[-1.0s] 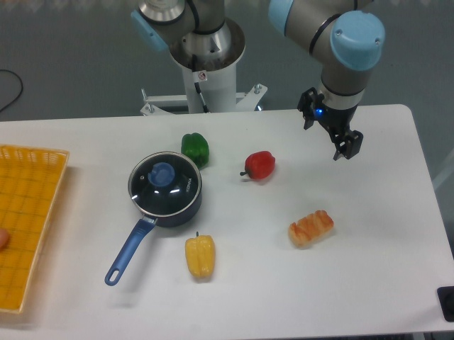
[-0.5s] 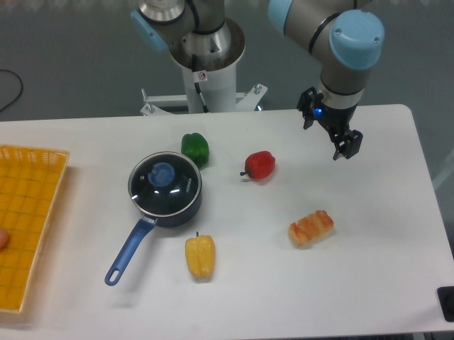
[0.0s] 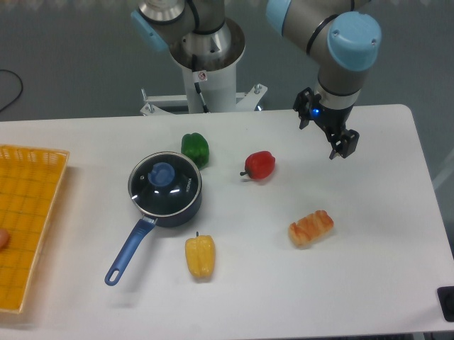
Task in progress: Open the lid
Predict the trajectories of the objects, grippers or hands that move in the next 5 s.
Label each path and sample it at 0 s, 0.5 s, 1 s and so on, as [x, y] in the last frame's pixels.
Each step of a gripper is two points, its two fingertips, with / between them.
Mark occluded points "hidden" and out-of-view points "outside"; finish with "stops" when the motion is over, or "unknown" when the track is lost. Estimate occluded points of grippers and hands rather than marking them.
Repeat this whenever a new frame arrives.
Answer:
gripper: [332, 155]/[304, 128] [329, 156]/[300, 130] [322, 158]/[287, 137] [302, 168]/[263, 152] [266, 180]/[226, 166] [233, 189]/[194, 177] [208, 190]/[171, 175] [193, 188]/[159, 172] [181, 184]/[149, 167] [183, 182]/[152, 165] [179, 186]/[147, 169]

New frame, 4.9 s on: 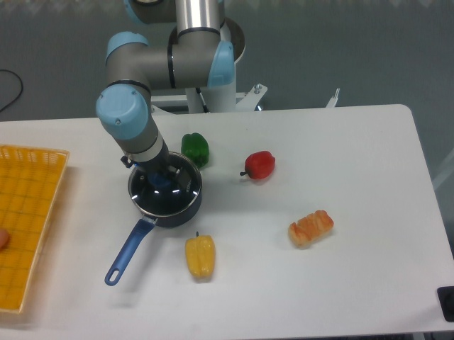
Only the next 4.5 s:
glass lid with blue knob: [165, 183] [165, 183] [165, 183] [165, 183] [164, 183] [165, 184] [172, 187] [187, 191] [206, 192] [224, 192]
gripper: [179, 183]/[148, 166] [178, 185]/[147, 168] [180, 184]/[150, 167] [175, 184]/[151, 170] [173, 183]/[154, 172] [174, 184]/[155, 173] [181, 186]/[162, 175] [198, 190]/[178, 179] [225, 191]/[204, 179] [236, 191]/[215, 179]

